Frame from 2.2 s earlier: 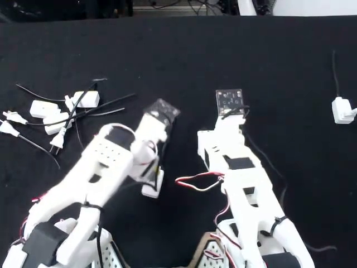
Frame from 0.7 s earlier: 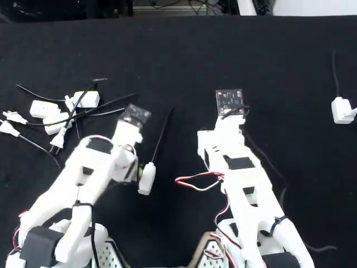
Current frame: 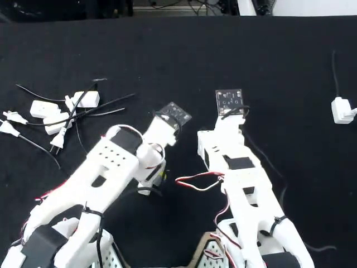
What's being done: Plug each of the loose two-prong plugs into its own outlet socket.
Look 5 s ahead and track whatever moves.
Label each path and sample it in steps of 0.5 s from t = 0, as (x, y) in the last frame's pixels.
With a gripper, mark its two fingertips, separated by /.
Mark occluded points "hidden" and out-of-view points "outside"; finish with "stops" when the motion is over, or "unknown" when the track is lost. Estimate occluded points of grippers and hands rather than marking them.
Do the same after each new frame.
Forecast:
white outlet socket: (148, 179) (141, 175) (136, 174) (136, 174) (140, 175) (163, 180) (175, 181) (176, 180) (174, 180) (152, 191) (151, 196)
left gripper: (162, 179)/(155, 175) (141, 172)/(133, 169) (135, 170)/(127, 168) (139, 170)/(131, 167) (124, 161)/(117, 160) (154, 185)/(147, 181) (167, 177)/(157, 172) (163, 161)/(154, 157) (158, 153)/(150, 151) (147, 150)/(139, 150) (140, 163)/(126, 161)
right gripper: (219, 161)/(209, 162) (219, 161)/(209, 162) (219, 161)/(209, 162) (219, 161)/(209, 162) (220, 161)/(210, 162) (225, 160)/(215, 160) (229, 159)/(219, 159) stops

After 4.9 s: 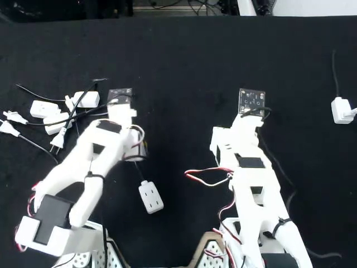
white outlet socket: (151, 196) (151, 196) (165, 188) (176, 175) (185, 158) (190, 148) (190, 149) (189, 149) stops
left gripper: (144, 156)/(129, 155) (120, 189)/(113, 185) (153, 192)/(145, 189) (168, 181)/(160, 178) (171, 162)/(163, 158) (151, 138)/(141, 137) (144, 157)/(133, 156) (137, 160)/(127, 159) (126, 157)/(116, 157) (115, 154)/(105, 155) (112, 154)/(103, 156)
right gripper: (230, 159)/(220, 158) (230, 159)/(220, 158) (236, 159)/(226, 157) (239, 159)/(229, 157) (239, 159)/(229, 157) (239, 159)/(229, 157) (241, 154)/(231, 151) (226, 179)/(216, 181) (210, 185)/(202, 189) (195, 191)/(188, 196) (208, 169)/(201, 175)

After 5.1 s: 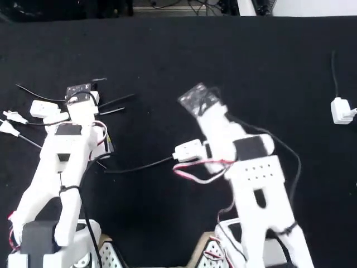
white outlet socket: (187, 151) (188, 151) (173, 161) stops
left gripper: (113, 155)/(104, 157) (114, 155)/(105, 157) (114, 155)/(105, 157) (107, 154)/(98, 156) (72, 145)/(64, 150) (45, 134)/(36, 143) (35, 126)/(29, 135) (44, 122)/(37, 129) (65, 127)/(54, 127) (75, 136)/(66, 130) (95, 133)/(87, 128)
right gripper: (215, 161)/(207, 167) (208, 143)/(200, 146) (192, 153)/(185, 157) (202, 152)/(194, 155) (198, 154)/(189, 156) (200, 156)/(190, 157) (200, 157)/(191, 159) (200, 157)/(191, 159) (200, 157)/(191, 159) (204, 156)/(195, 157) (215, 153)/(205, 152)

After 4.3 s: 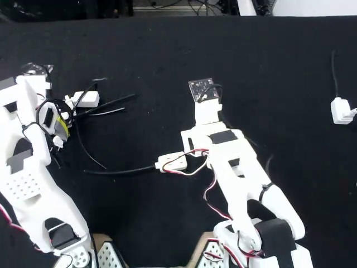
white two-prong plug: (59, 139) hidden hidden hidden (147, 175) (153, 180) stops
left gripper: (67, 138)/(57, 130) (87, 134)/(79, 129) (107, 131)/(100, 127) (128, 127)/(121, 126) (186, 135)/(179, 133) (172, 144)/(159, 144) (133, 159)/(122, 157) (135, 161)/(124, 161) stops
right gripper: (200, 157)/(191, 159) (210, 154)/(201, 154) (221, 151)/(211, 149) (231, 147)/(221, 145) (237, 146)/(228, 142) (237, 146)/(228, 143) (226, 153)/(217, 152) (208, 163)/(199, 166) (216, 161)/(210, 169) (224, 155)/(222, 166) (227, 151)/(224, 164)

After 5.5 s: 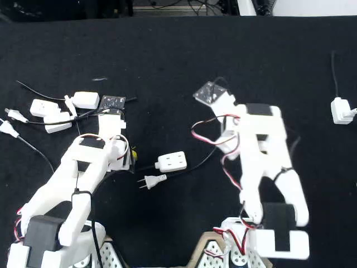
white two-prong plug: (155, 180) (155, 180) (155, 180) (155, 180) (165, 179) (191, 170) (203, 169) (205, 168) (204, 168) (205, 168) (211, 168)
right gripper: (231, 143)/(220, 152) (224, 144)/(212, 150) (223, 142)/(210, 146) (214, 148)/(204, 149) (218, 144)/(212, 144) (242, 134)/(232, 136) (251, 132)/(244, 135) (253, 132)/(245, 136) (220, 160)/(210, 167) (209, 169)/(199, 177) (221, 168)/(213, 175)

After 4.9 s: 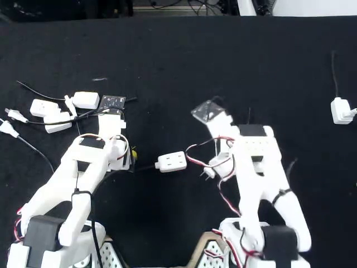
white two-prong plug: (213, 168) (207, 167) (233, 172) (233, 172) (233, 173) (226, 173) (207, 170) (208, 166) (209, 146) (211, 126) (204, 150)
right gripper: (224, 169)/(216, 175) (212, 167)/(200, 174) (237, 166)/(228, 173) (236, 167)/(230, 175) (235, 167)/(232, 176) (230, 168)/(227, 178) (216, 168)/(211, 178) (216, 166)/(211, 175) (220, 152)/(213, 159) (223, 137)/(216, 143) (230, 149)/(219, 156)

